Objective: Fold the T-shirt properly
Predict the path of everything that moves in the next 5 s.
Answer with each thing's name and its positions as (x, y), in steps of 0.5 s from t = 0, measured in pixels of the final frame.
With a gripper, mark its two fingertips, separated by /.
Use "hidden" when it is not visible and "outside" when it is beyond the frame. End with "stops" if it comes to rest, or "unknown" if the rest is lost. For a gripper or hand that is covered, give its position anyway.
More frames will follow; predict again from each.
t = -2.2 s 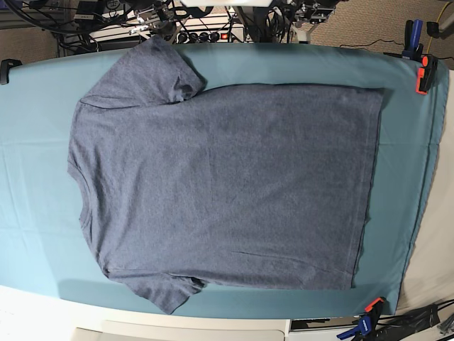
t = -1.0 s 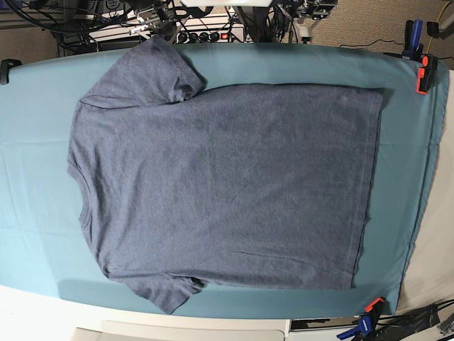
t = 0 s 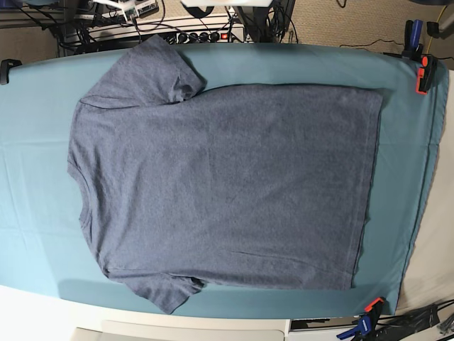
left gripper: outside (67, 38)/(71, 38) (69, 56)/(73, 56) (71, 75)/(75, 74) (64, 95)/(68, 94) (82, 86)/(86, 85) (93, 74)/(97, 72) (88, 78)/(92, 75) (91, 82)/(95, 80) (102, 81)/(106, 78) (108, 85)/(112, 83)
right gripper: outside outside (328, 24)/(329, 28) (328, 50)/(330, 54) (333, 67)/(334, 72) (332, 64)/(333, 68) (330, 61)/(331, 65) stops

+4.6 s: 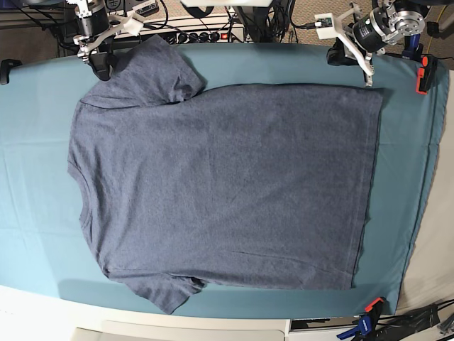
blue-grey T-shirt: (217, 179) (217, 179) (217, 179) (217, 179) (217, 179) (218, 177) (218, 175) (217, 169) (215, 162) (214, 154) (214, 153)
left gripper: (104, 80)/(109, 78) (108, 86)/(113, 84) (111, 85)/(115, 83) (112, 82)/(116, 80) (113, 82)/(118, 79) (113, 76)/(117, 74) (110, 68)/(115, 66) (106, 49)/(110, 48) (98, 40)/(102, 39) (96, 28)/(101, 27) (90, 29)/(95, 28)
right gripper: (327, 60)/(328, 64) (329, 59)/(330, 66) (335, 67)/(340, 80) (352, 80)/(358, 96) (356, 89)/(360, 98) (353, 84)/(356, 89) (354, 72)/(357, 76) (356, 70)/(359, 74) (353, 61)/(356, 65) (351, 48)/(354, 53) (352, 48)/(355, 53)

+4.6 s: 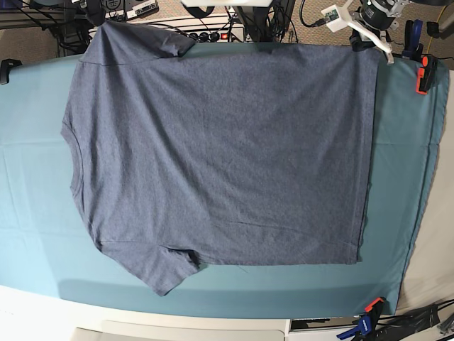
blue-grey T-shirt: (214, 153) (214, 153) (214, 154) (214, 154) (214, 154) (214, 154) (214, 154) (213, 157) (213, 160) (212, 163) (210, 173)
left gripper: (96, 26)/(101, 24) (89, 30)/(94, 29) (81, 34)/(86, 33) (74, 38)/(79, 38) (82, 41)/(87, 40) (91, 44)/(96, 43) (99, 46)/(104, 45) (91, 65)/(96, 64) (83, 85)/(87, 83) (75, 104)/(79, 102) (82, 131)/(87, 129)
right gripper: (351, 45)/(354, 50) (352, 48)/(355, 53) (353, 51)/(355, 56) (353, 53)/(356, 58) (353, 55)/(356, 60) (353, 57)/(356, 62) (353, 58)/(355, 63) (354, 71)/(356, 76) (354, 83)/(357, 88) (355, 96)/(358, 101) (360, 119)/(362, 124)

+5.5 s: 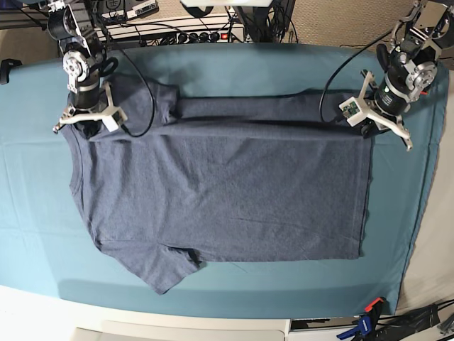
left gripper: (87, 139)/(92, 137) (88, 146)/(92, 144) (96, 153)/(100, 150) (92, 164)/(97, 161) (91, 165)/(96, 162) (79, 170)/(91, 164) (84, 136)/(99, 127) (99, 94)/(113, 80) (93, 97)/(110, 85) (93, 103)/(109, 92) (96, 104)/(103, 99)
right gripper: (362, 133)/(365, 138) (361, 135)/(364, 140) (359, 135)/(362, 140) (359, 137)/(362, 142) (358, 146)/(365, 152) (348, 144)/(369, 157) (343, 142)/(370, 158) (341, 142)/(368, 156) (335, 142)/(360, 155) stops

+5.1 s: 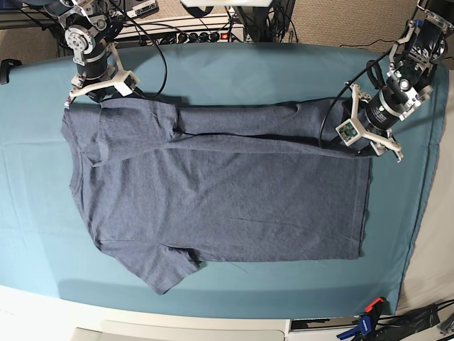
left gripper: (97, 103)/(101, 100) (92, 131)/(98, 127) (84, 116)/(99, 107) (92, 99)/(109, 87) (93, 108)/(110, 97) (108, 109)/(115, 105) (116, 127)/(121, 124) (122, 149)/(127, 147) (127, 171)/(132, 169) (133, 189)/(138, 187) (118, 174)/(132, 165)

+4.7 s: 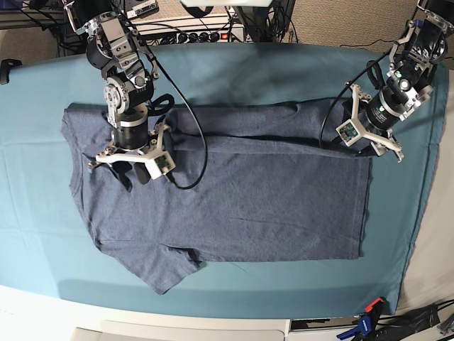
left gripper: (129, 190)/(145, 183) (112, 165)/(126, 157) (95, 140)/(107, 131) (85, 116)/(97, 105) (86, 104)/(96, 94) (81, 116)/(86, 113) (79, 129)/(84, 126) stops
right gripper: (333, 142)/(358, 155) (332, 141)/(360, 152) (332, 139)/(362, 150) (330, 139)/(362, 148) (326, 139)/(356, 148) (325, 139)/(355, 148) (328, 131)/(355, 142) (338, 109)/(357, 123) (339, 103)/(358, 118) stops

